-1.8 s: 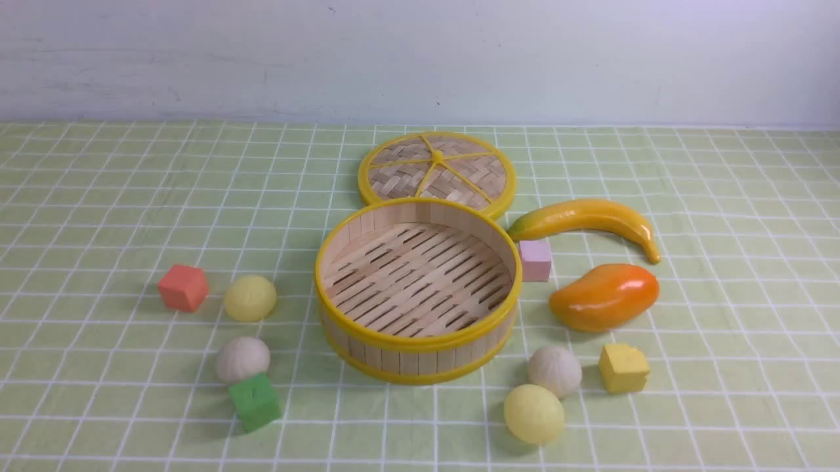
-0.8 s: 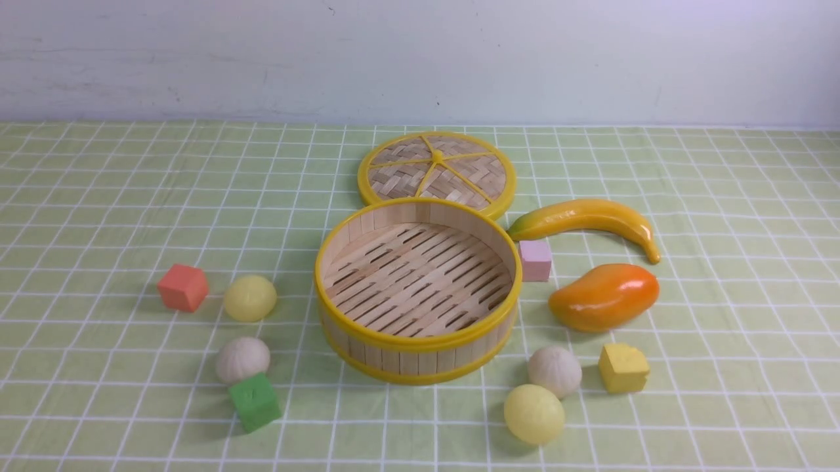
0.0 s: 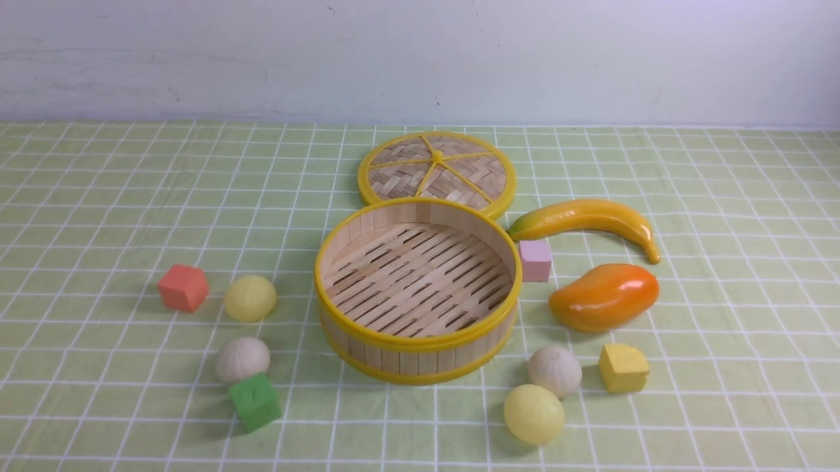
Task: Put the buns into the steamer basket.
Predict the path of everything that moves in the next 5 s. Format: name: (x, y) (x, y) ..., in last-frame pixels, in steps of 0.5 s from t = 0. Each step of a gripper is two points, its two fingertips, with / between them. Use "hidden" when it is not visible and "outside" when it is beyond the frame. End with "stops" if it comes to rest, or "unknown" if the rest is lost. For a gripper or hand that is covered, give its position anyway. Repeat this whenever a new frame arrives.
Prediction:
white bun: (243, 361) (243, 361) (243, 361) (243, 361) (243, 361) (243, 361) (242, 360) (233, 350) (316, 264) (346, 281) (348, 292)
robot's left gripper: outside outside outside (137, 386)/(168, 372) (217, 323)/(245, 320) (220, 341)/(248, 338) (231, 350)/(254, 348) (239, 349)/(239, 349) (303, 239)/(303, 239) (357, 271)/(357, 271) (349, 276)/(368, 276)

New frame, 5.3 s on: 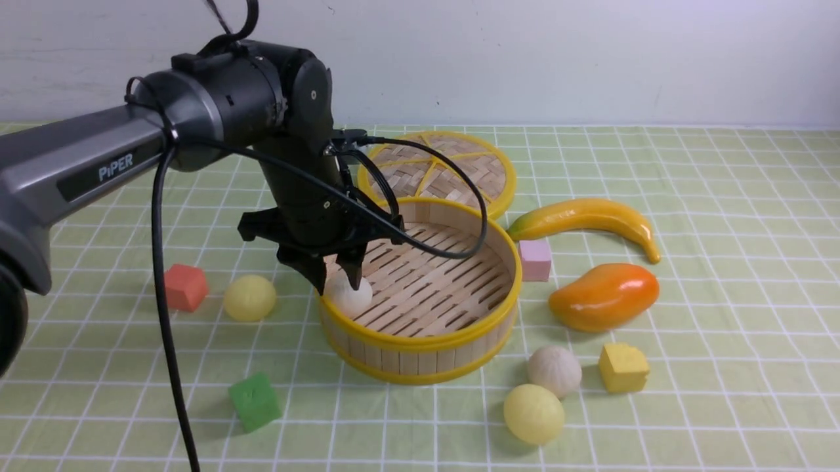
yellow bun: (249, 298) (249, 298) (249, 298) (250, 299) (265, 285) (302, 245) (338, 204) (375, 217) (392, 244) stops
robot's left gripper: (334, 281)/(366, 281) (207, 236)/(242, 231) (230, 288)/(262, 281) (239, 295)/(269, 288) (250, 301)/(262, 298) (252, 293)/(252, 293) (292, 202)/(292, 202) (393, 212)/(394, 211) (396, 245)/(410, 242) (330, 187)/(370, 180) (114, 115)/(136, 110)

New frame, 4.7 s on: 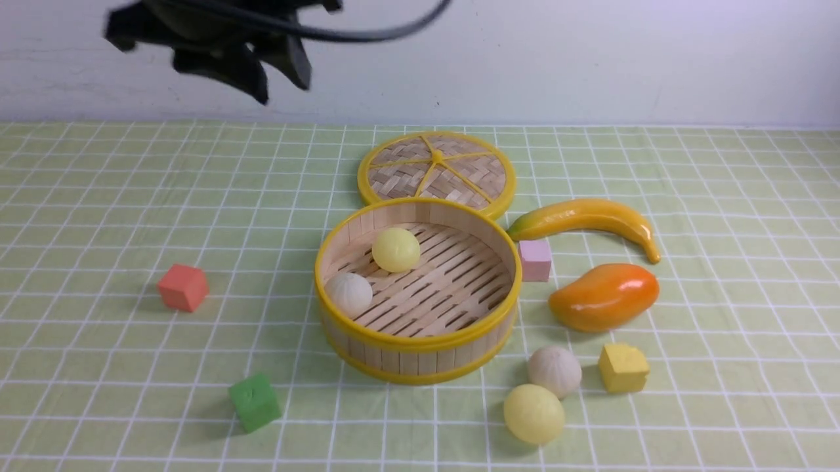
robot's left gripper: (267, 75)/(307, 65) (28, 292)/(39, 290) outside outside outside outside outside outside outside stops

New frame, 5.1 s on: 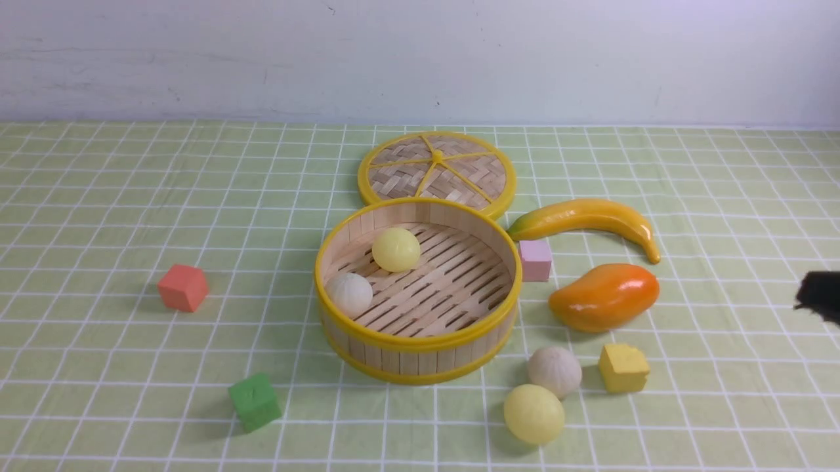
white bun: (554, 371) (554, 371) (555, 373) (556, 375) (545, 351) (486, 223) (471, 226) (481, 252) stops
robot's right gripper: (805, 287)/(834, 299) (632, 314)/(656, 314) (555, 342)/(578, 335) (541, 368)/(563, 359) (557, 373)/(559, 372) (501, 188)/(503, 187) (461, 236)/(465, 235) (477, 214)/(511, 207) (537, 368)/(572, 354) (527, 434)/(558, 419) (537, 415)/(538, 414)

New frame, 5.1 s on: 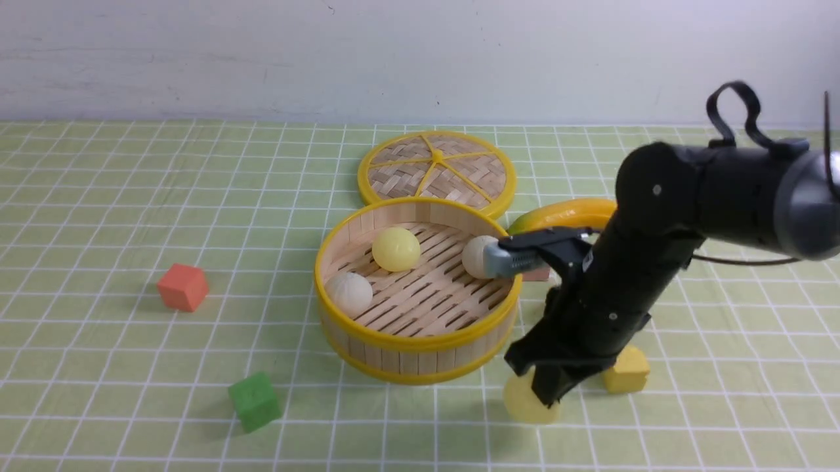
yellow bun: (533, 396) (468, 235) (445, 289) (463, 309) (458, 308) stops
robot's right gripper: (535, 404)/(537, 403) (470, 224)/(472, 223) (440, 290)/(447, 288) (464, 220)/(496, 206) (616, 240)/(629, 232) (727, 305)/(727, 305) (817, 316)/(817, 315) outside outside stops

